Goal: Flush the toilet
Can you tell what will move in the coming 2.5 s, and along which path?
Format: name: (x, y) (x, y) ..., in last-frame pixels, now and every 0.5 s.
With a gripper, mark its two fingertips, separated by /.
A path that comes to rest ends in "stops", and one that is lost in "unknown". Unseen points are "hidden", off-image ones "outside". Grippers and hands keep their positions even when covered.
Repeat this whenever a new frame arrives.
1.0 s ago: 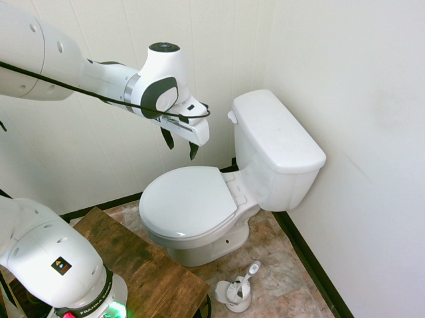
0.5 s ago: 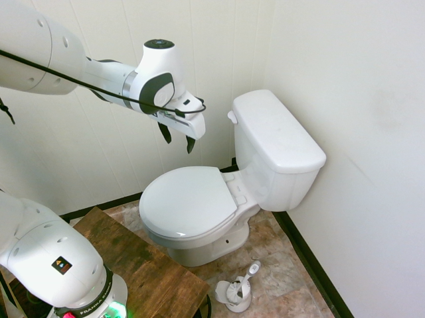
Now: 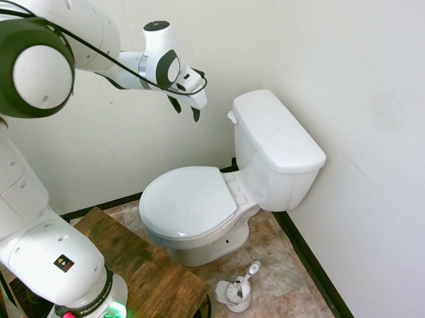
gripper: (179, 113)/(197, 122) (198, 104)/(212, 114) (213, 100)/(224, 110) (224, 102)/(232, 108) (231, 107)/(234, 109) (232, 111)/(234, 112)

